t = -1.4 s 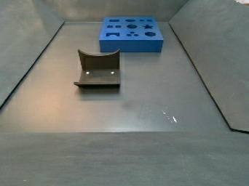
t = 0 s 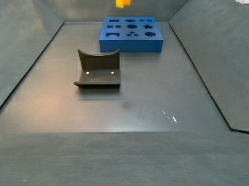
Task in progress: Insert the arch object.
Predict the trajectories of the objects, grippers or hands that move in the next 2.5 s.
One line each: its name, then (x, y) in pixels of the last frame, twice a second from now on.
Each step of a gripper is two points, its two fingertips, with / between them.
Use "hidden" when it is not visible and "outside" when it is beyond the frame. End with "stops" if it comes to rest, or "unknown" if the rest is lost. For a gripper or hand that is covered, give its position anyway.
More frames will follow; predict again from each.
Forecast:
orange arch block: (123, 2) (122, 5) (118, 9) (114, 17) (112, 21) (113, 25)
robot gripper: outside outside (119, 5)/(118, 3) (114, 14)/(114, 11) (113, 18)/(113, 15) (113, 23)/(113, 20)

